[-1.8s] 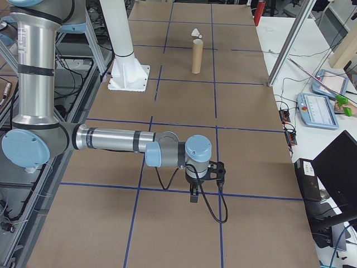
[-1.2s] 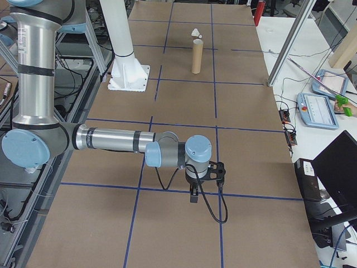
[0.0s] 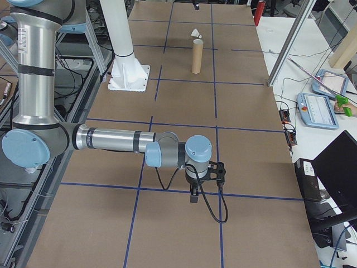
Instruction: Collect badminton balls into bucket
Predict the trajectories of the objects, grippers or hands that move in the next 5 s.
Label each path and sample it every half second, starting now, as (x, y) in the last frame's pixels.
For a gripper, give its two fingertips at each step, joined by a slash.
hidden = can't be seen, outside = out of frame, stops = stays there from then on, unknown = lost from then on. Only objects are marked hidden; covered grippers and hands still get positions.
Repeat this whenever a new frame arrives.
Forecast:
white badminton shuttlecock: (196, 33) (196, 33) (196, 33) (196, 33) (196, 31) (197, 24) (197, 18) (196, 13) (195, 9) (195, 7) (197, 15)
right gripper: (196, 9)/(199, 9) (193, 19)/(197, 18) (193, 24)/(198, 23) (194, 29)/(199, 28) (194, 29)/(200, 28) (195, 23)/(199, 23) (196, 16)/(199, 17) (195, 11)/(198, 12) (194, 7)/(197, 7) (193, 4)/(196, 4) (195, 14)/(197, 14)

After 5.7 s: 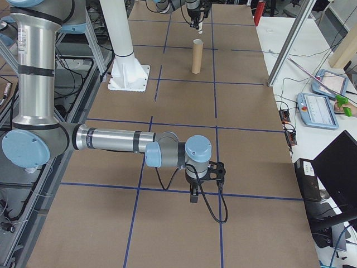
white badminton shuttlecock: (199, 27) (199, 33) (198, 39) (198, 42) stops
right gripper: (197, 27)/(198, 29) (196, 31)/(197, 33) (195, 35)/(195, 37) (195, 36)/(196, 38) (196, 33)/(197, 35) (202, 26)/(203, 28) (208, 18)/(209, 20) (215, 10)/(216, 11) outside outside outside

